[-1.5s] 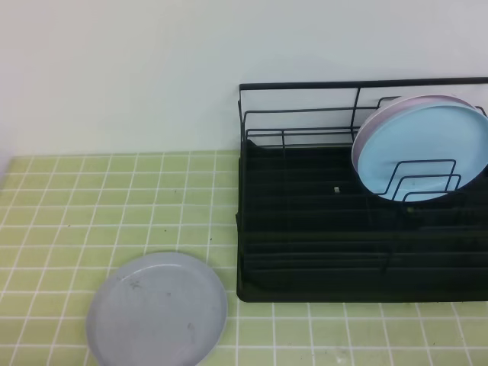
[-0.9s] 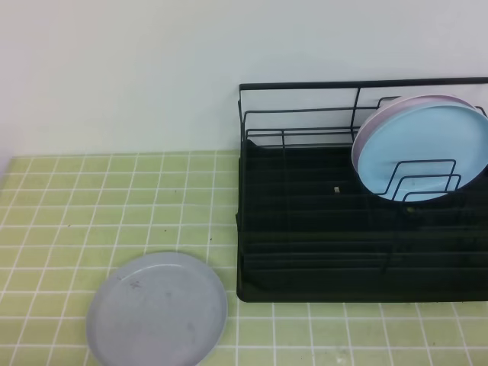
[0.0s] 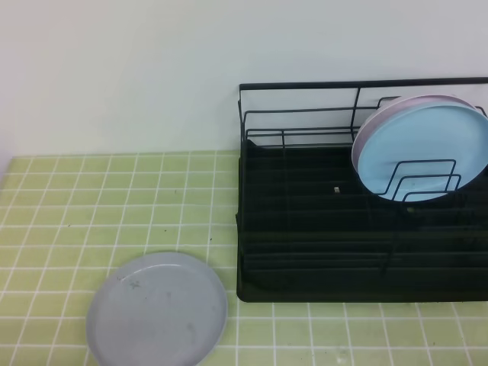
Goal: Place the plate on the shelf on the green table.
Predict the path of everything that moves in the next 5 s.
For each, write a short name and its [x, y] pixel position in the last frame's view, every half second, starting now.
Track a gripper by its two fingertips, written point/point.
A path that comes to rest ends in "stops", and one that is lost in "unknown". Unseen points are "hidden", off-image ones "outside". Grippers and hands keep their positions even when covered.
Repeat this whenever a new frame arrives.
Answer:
left gripper: outside outside outside outside outside outside outside [85, 255]/[67, 282] [101, 263]/[80, 287] [127, 276]/[101, 296] [132, 275]/[114, 288]

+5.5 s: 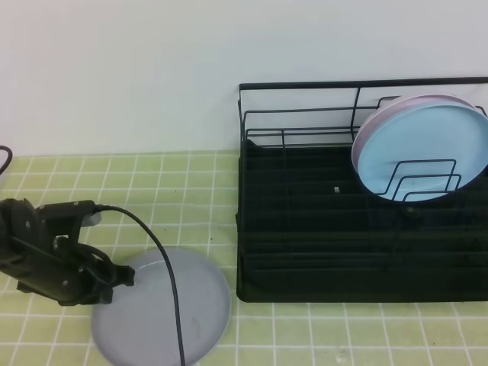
grey plate: [161, 307] [165, 269] [217, 162] [369, 128] [450, 143] [479, 115] [482, 74] [463, 96] [435, 115] [433, 135] [431, 156]
left gripper: [134, 276]/[120, 284] [130, 232]/[119, 239] [146, 137]/[138, 142] [273, 86]/[264, 90] [344, 89]/[335, 92] [374, 86]/[339, 74] [331, 45]/[248, 26] [201, 63]/[121, 46] [98, 210]/[61, 151] [106, 212]/[70, 154] [114, 213]/[79, 156]
right gripper: outside outside outside outside outside outside outside outside [456, 76]/[457, 67] [451, 96]/[453, 88] [445, 117]/[448, 109]

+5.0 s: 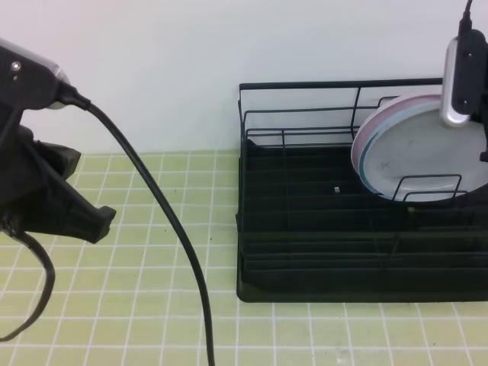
grey plate: [431, 156] [429, 163] stops
left gripper: [114, 213]/[79, 156] [113, 215]/[78, 156] [109, 209]/[74, 151] [91, 192]/[53, 133] outside outside outside outside outside outside outside
right gripper: [445, 117]/[448, 109] [438, 123]/[443, 113] [436, 122]/[446, 97] [447, 97]/[461, 53] outside outside outside outside outside outside outside

